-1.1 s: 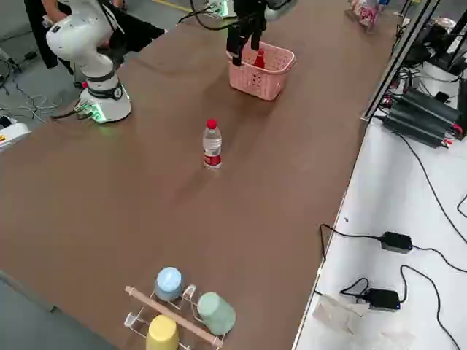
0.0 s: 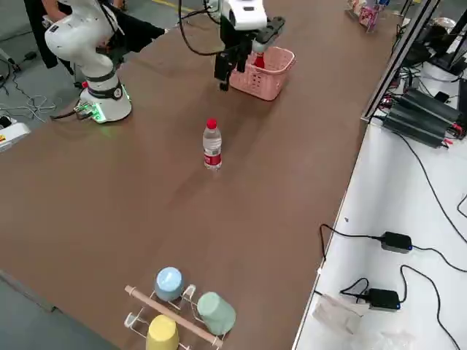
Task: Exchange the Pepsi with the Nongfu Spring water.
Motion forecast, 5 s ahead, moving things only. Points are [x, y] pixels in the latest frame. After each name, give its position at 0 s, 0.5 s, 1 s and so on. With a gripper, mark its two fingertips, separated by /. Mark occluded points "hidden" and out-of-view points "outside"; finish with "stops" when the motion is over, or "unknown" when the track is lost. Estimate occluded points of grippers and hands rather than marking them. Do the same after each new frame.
clear water bottle with red cap: [212, 144] [212, 144] [212, 144] [212, 144] [212, 144] [212, 144] [212, 144] [214, 140] [216, 136] [230, 99] [245, 62]
red cola bottle: [259, 67] [259, 67] [259, 67] [259, 67] [259, 62] [260, 56] [260, 50] [279, 29] [301, 4] [307, 9] [312, 13]
left gripper: [224, 90]/[241, 72] [218, 116]/[227, 101] [212, 137]/[216, 123] [208, 136]/[215, 123] [208, 136]/[214, 123] [208, 136]/[214, 124] [209, 136]/[214, 125] [211, 132]/[216, 121] [214, 126]/[218, 116] [229, 86]/[233, 77] [245, 46]/[248, 38]
right gripper: outside outside [255, 48]/[263, 40] [255, 55]/[263, 49] [257, 51]/[264, 45] [258, 43]/[264, 38] [259, 35]/[264, 32] outside outside outside outside

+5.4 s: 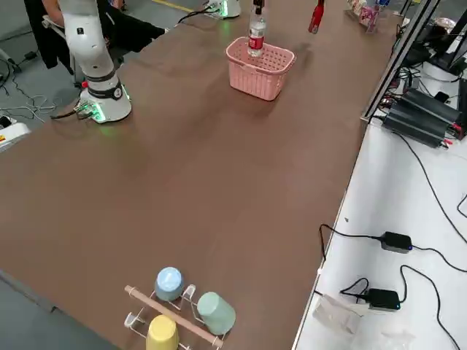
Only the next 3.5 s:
clear water bottle with red cap: [256, 33] [258, 44] [259, 54] [260, 63] stops
red cola bottle: [317, 17] [314, 20] [311, 24] stops
left gripper: [258, 14]/[260, 7] [259, 27]/[261, 20] [261, 40]/[263, 33] [263, 50]/[266, 42] [266, 49]/[273, 39] [273, 60]/[281, 47] [275, 71]/[284, 55] [243, 46]/[260, 31]
right gripper: [320, 4]/[323, 1] [318, 7]/[321, 4] [315, 10]/[319, 7] [314, 12]/[317, 9] outside outside outside outside

